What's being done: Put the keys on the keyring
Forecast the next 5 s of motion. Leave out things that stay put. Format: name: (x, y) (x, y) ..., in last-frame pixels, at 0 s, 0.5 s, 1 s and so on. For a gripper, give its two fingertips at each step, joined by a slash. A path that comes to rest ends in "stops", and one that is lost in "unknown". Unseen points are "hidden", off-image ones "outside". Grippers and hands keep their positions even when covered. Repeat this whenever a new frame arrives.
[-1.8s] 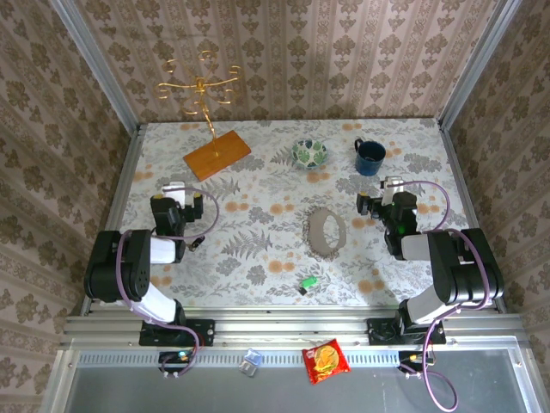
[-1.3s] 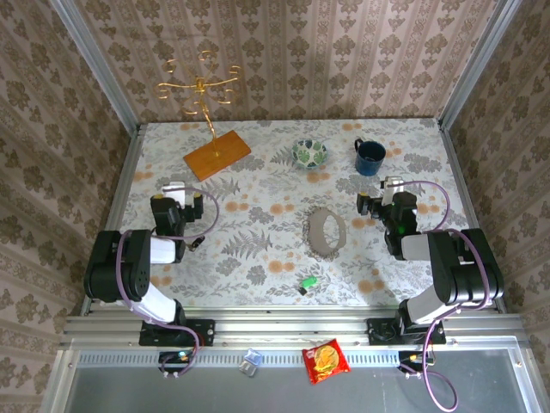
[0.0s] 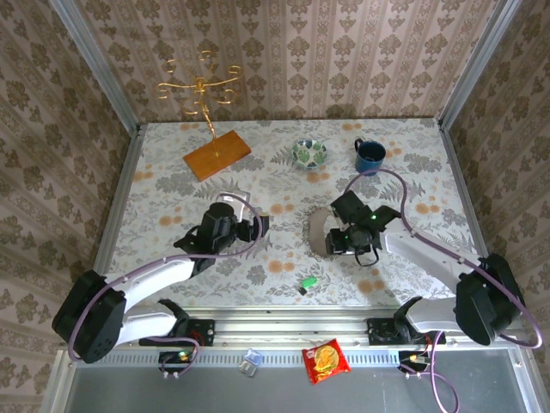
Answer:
metal keyring plate: (326, 232) (326, 232) (326, 232) (326, 232) (326, 232) (317, 229) (303, 223) (294, 221) (288, 221) (284, 224) (282, 226)
robot's left gripper: (240, 209)/(265, 215) (240, 211)/(265, 216) (239, 211)/(264, 216) (238, 211)/(262, 216) (238, 211)/(262, 216) (237, 204)/(261, 212) (253, 174)/(265, 188) (275, 188)/(278, 199) (278, 204)/(279, 213) (280, 211)/(280, 220) (279, 211)/(279, 212)
robot's right gripper: (331, 248)/(344, 248) (334, 253)/(340, 253) (334, 248)/(336, 248) (333, 248)/(336, 248) (336, 250)/(337, 250) (328, 224)/(329, 224) (310, 206)/(311, 205) (288, 205)/(289, 205) (282, 210)/(283, 209) (276, 211)/(277, 210) (276, 210)/(276, 209)

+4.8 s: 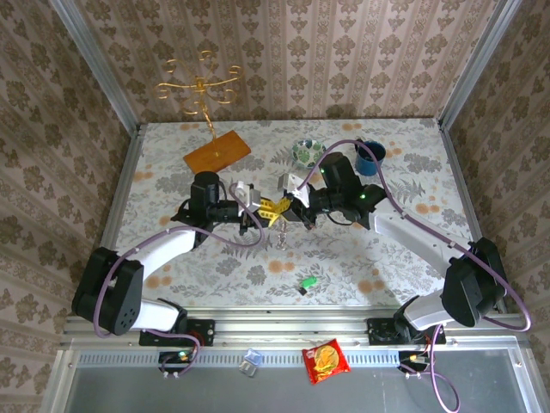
metal keyring plate: (283, 226) (280, 226) (288, 234) (286, 233) (286, 239) (287, 240) (288, 237) (290, 240) (284, 232) (272, 224) (253, 226)
robot's left gripper: (279, 211)/(280, 216) (279, 210)/(279, 210) (284, 221)/(284, 221) (285, 221)/(285, 222) (284, 225)/(284, 225) (284, 227)/(284, 227) (284, 227)/(284, 228) (285, 227)/(285, 228) (282, 218)/(282, 218) (268, 211)/(268, 211) (246, 210)/(247, 211)
robot's right gripper: (276, 212)/(276, 211) (284, 213)/(286, 201) (288, 219)/(290, 210) (290, 227)/(291, 219) (288, 227)/(289, 221) (287, 228)/(288, 223) (287, 227)/(287, 227) (287, 228)/(287, 228) (305, 225)/(311, 216) (317, 273)/(326, 272) (296, 284)/(307, 283)

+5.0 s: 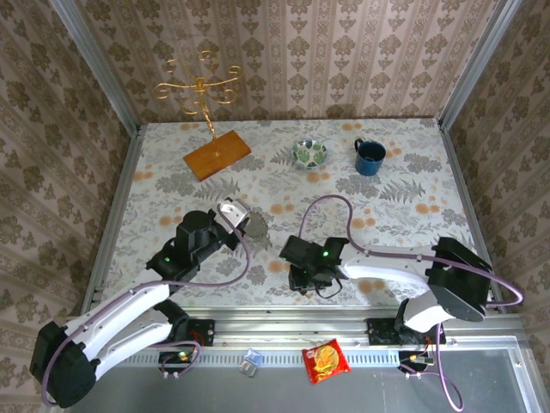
metal keyring plate: (253, 226) (246, 225) (244, 226) (250, 230) (270, 243) (284, 251) (287, 255) stops
key with green tag: (307, 285) hidden hidden hidden (308, 262) (301, 255) (290, 248) (286, 245) (287, 243) (289, 244) (290, 246)
robot's left gripper: (247, 210)/(247, 211) (238, 211)/(238, 211) (236, 212)/(237, 213) (242, 217)/(243, 217) (266, 232)/(266, 232) (280, 240)/(280, 241) (283, 244)/(283, 245) (283, 245)/(283, 245) (282, 242)/(282, 243) stops
robot's right gripper: (296, 284)/(307, 283) (295, 287)/(304, 286) (302, 287)/(304, 286) (313, 276)/(313, 276) (310, 256)/(310, 256) (303, 251)/(304, 250) (292, 242)/(293, 241) (288, 244)/(288, 243) (290, 240)/(290, 239) (291, 241)/(294, 235) (294, 241)/(296, 232)

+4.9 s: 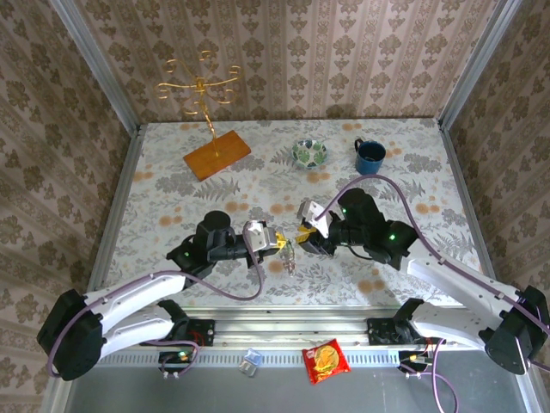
robot's right gripper: (296, 239)/(299, 230) (291, 243)/(292, 236) (291, 246)/(292, 239) (292, 246)/(292, 246) (288, 245)/(288, 244) (290, 247)/(290, 247) (293, 244)/(294, 235) (290, 242)/(290, 242) (290, 244)/(290, 243) (287, 247)/(287, 245) (295, 247)/(295, 240)

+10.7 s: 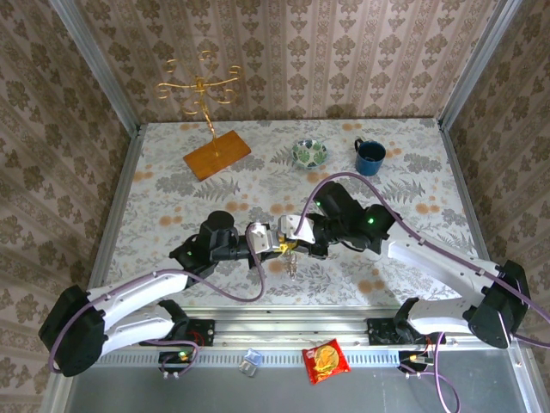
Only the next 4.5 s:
robot's right gripper: (289, 245)/(289, 244) (293, 243)/(293, 237) (293, 241)/(294, 240) (295, 240)/(295, 238) (294, 241)/(294, 234) (292, 239)/(293, 238) (292, 242)/(292, 241) (296, 243)/(296, 234) stops

